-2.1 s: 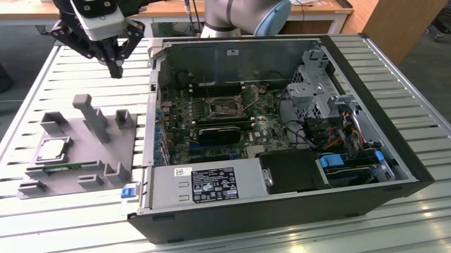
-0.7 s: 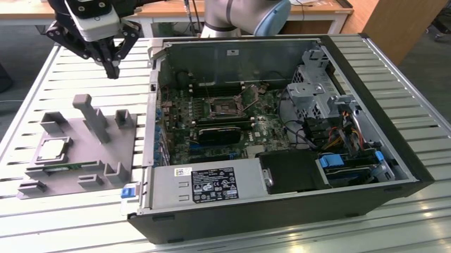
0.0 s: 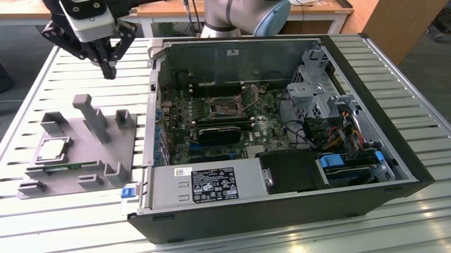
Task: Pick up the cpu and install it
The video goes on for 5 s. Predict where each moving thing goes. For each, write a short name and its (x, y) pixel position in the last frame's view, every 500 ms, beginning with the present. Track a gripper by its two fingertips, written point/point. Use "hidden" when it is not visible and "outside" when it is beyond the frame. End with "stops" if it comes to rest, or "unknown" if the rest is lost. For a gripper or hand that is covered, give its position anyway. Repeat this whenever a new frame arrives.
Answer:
gripper: (115, 89)/(115, 89) (113, 89)/(113, 89) (111, 90)/(111, 90) (110, 90)/(109, 90) (108, 90)/(108, 90) (107, 90)/(106, 90) (105, 90)/(105, 90) (104, 91)/(104, 91) stops

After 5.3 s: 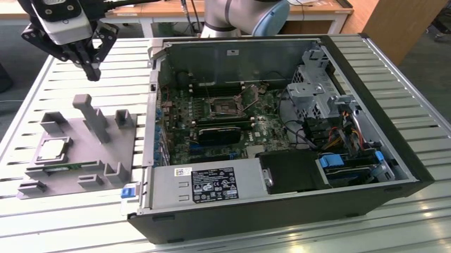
gripper: (100, 91)/(100, 91) (99, 91)/(98, 91) (98, 92)/(97, 92) (97, 92)/(96, 92) (96, 92)/(95, 92) (95, 92)/(94, 92) (93, 92)/(93, 92) (90, 93)/(90, 93) (84, 94)/(84, 94) (74, 95)/(73, 95) (60, 96)/(60, 96)

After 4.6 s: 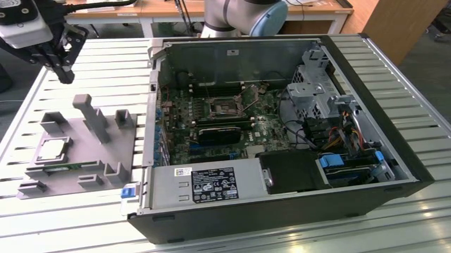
gripper: (71, 95)/(71, 95) (58, 96)/(58, 96) (47, 97)/(47, 97) (37, 98)/(36, 98) (24, 99)/(24, 99) (15, 100)/(14, 100) (8, 101)/(8, 101) stops

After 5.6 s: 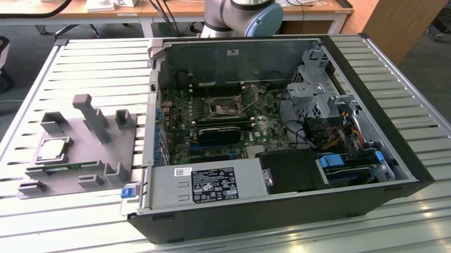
gripper: (9, 104)/(9, 104) (10, 105)/(9, 105) (11, 107)/(10, 107) (12, 108)/(12, 108) (13, 110)/(13, 110) (14, 111)/(14, 111) (15, 112)/(14, 112) (16, 116)/(16, 116) (17, 117)/(17, 117) (20, 119)/(16, 119) (25, 120)/(14, 121)

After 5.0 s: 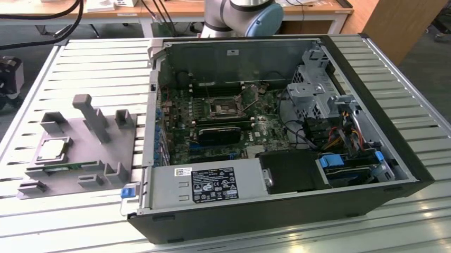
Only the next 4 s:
gripper: (25, 120)/(14, 121) (33, 121)/(8, 122) (37, 121)/(3, 122) (39, 121)/(2, 122) stops

